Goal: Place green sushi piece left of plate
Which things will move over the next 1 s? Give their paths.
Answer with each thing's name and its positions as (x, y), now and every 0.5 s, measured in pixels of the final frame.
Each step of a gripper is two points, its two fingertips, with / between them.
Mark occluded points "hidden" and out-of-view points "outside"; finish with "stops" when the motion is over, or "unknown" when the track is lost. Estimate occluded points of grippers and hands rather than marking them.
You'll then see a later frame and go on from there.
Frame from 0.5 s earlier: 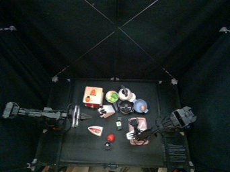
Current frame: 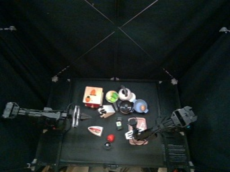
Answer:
white slotted spatula: (133, 133) (127, 134) (125, 133)
robot's right gripper: (126, 133)/(132, 131) (118, 135)/(124, 132) (117, 134)/(123, 131)

